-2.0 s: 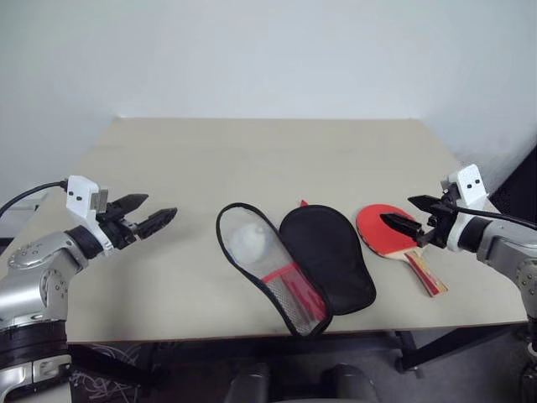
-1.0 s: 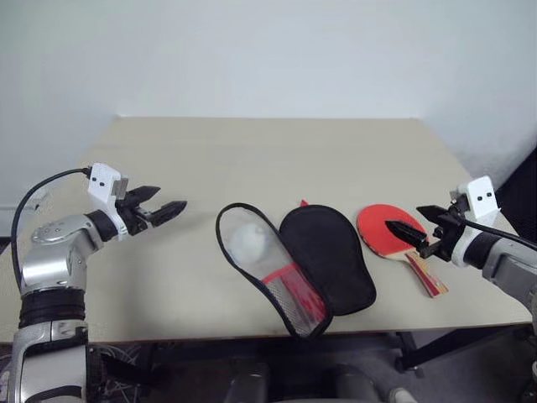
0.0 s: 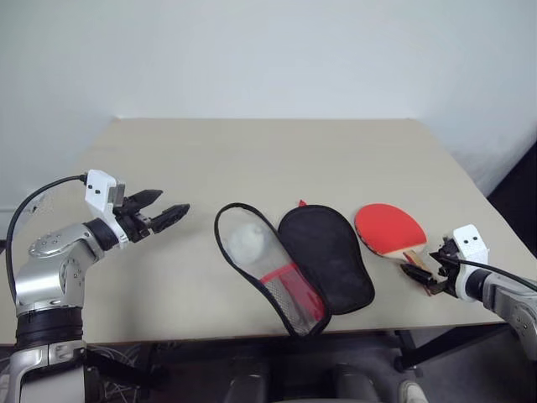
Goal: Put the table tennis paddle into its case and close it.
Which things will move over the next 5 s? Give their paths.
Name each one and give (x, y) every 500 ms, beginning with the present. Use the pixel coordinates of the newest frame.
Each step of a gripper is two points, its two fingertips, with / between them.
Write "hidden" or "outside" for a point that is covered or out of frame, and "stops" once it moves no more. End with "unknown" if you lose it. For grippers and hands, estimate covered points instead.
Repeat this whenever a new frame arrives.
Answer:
red table tennis paddle: (398, 242) (395, 241) (376, 221) (345, 201) (328, 223) (314, 241) (305, 241) (306, 243) (309, 243) (312, 243) (313, 243)
red and black paddle case: (295, 265) (294, 265) (292, 265) (289, 265) (285, 265) (281, 265) (280, 264) (285, 262) (292, 260) (311, 255) (318, 253)
white and blue plush zipper charm: (248, 243) (247, 243) (243, 243) (239, 244) (236, 245) (232, 245) (231, 245) (233, 244) (237, 243) (241, 242) (242, 242)
left gripper: (163, 191)/(190, 205) (162, 196)/(189, 209) (164, 193)/(191, 206) (167, 193)/(193, 207) (164, 197)/(190, 211) (162, 200)/(188, 213) (164, 201)/(190, 213) (178, 204)/(202, 216) (233, 215)/(247, 225) (266, 224)/(280, 235) (293, 251)/(306, 261)
right gripper: (429, 254)/(400, 265) (423, 260)/(400, 267) (401, 242)/(386, 246) (371, 226)/(356, 230) (355, 245)/(340, 250) (341, 260)/(327, 265) (339, 247)/(322, 255) (365, 214)/(338, 229) (392, 190)/(364, 206) (403, 186)/(373, 199) (402, 187)/(371, 198)

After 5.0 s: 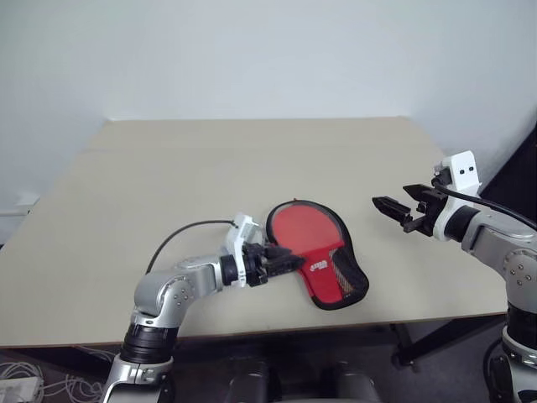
red table tennis paddle: (313, 243) (313, 243) (313, 243) (314, 243) (316, 243) (316, 244) (316, 252) (319, 275) stops
red and black paddle case: (318, 253) (318, 253) (318, 253) (319, 253) (321, 251) (321, 253) (322, 259) (324, 285) stops
white and blue plush zipper charm: (242, 242) (242, 242) (242, 242) (244, 241) (249, 240) (249, 240) (251, 239) (258, 238) stops
left gripper: (292, 250)/(305, 260) (308, 267)/(314, 273) (319, 274)/(322, 278) (324, 271)/(326, 274) (332, 265)/(334, 269) (319, 272)/(321, 275) (314, 284)/(317, 287) (307, 310)/(309, 315) (294, 290)/(299, 297) (277, 256)/(285, 266) (251, 210)/(266, 222)
right gripper: (403, 186)/(372, 198) (398, 192)/(367, 203) (395, 194)/(364, 204) (394, 194)/(363, 203) (392, 190)/(361, 199) (390, 187)/(358, 197) (385, 185)/(354, 196) (378, 187)/(348, 200) (371, 188)/(342, 201) (365, 189)/(336, 201) (350, 192)/(322, 206)

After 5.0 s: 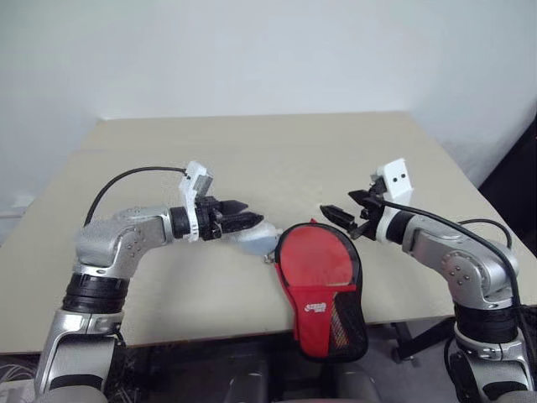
red table tennis paddle: (321, 275) (321, 275) (321, 275) (321, 275) (313, 273) (304, 270) (303, 269) (300, 267) stops
red and black paddle case: (322, 289) (322, 289) (324, 290) (324, 290) (315, 286) (304, 282) (304, 281) (300, 278) stops
white and blue plush zipper charm: (258, 238) (258, 238) (265, 249) (265, 254) (261, 240) (257, 223) (263, 214) (275, 206) (288, 208) (302, 218) (316, 228)
left gripper: (248, 206)/(264, 217) (242, 208)/(258, 216) (265, 240)/(274, 245) (273, 254)/(278, 257) (267, 237)/(272, 241) (262, 219)/(266, 222) (268, 211)/(273, 213) (279, 203)/(282, 206) (292, 207)/(295, 210) (306, 219)/(310, 222) (321, 231)/(324, 235)
right gripper: (347, 193)/(320, 207) (320, 215)/(312, 220) (324, 239)/(318, 243) (323, 240)/(317, 244) stops

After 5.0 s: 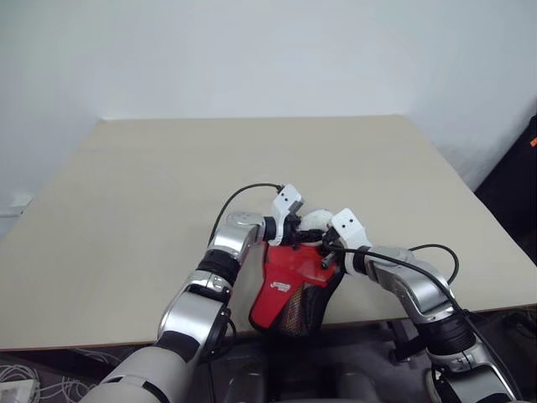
white and blue plush zipper charm: (316, 228) (321, 224) (329, 220) (328, 219) (325, 216) (322, 213) (334, 211) (359, 217) (366, 249) (369, 282) (373, 316)
left gripper: (321, 231)/(324, 235) (313, 215)/(321, 231) (297, 209)/(306, 223) (292, 229)/(296, 233) (301, 235)/(305, 239) (309, 242)/(313, 245) (313, 245)/(317, 248) stops
right gripper: (322, 244)/(317, 249) (325, 246)/(318, 252) (343, 234)/(328, 248) (356, 209)/(335, 231) (345, 206)/(331, 224) (333, 203)/(326, 217) (341, 203)/(337, 214) (368, 210)/(364, 219) (377, 240)/(373, 252) (381, 271)/(378, 286) (386, 302)/(383, 320)

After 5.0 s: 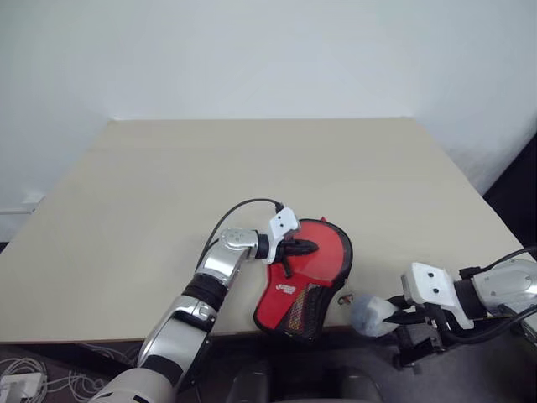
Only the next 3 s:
white and blue plush zipper charm: (373, 316) (366, 342) (368, 353) (370, 369) (353, 386) (332, 380) (321, 353)
left gripper: (315, 244)/(319, 248) (315, 243)/(318, 247) (315, 243)/(318, 247) (314, 243)/(317, 247) (306, 239)/(312, 246) (290, 227)/(303, 244) (261, 203)/(281, 223)
right gripper: (386, 302)/(383, 320) (379, 328)/(377, 348) (384, 345)/(383, 366) (385, 362)/(385, 381) (376, 353)/(373, 371) (371, 272)/(359, 296) (368, 207)/(346, 230)

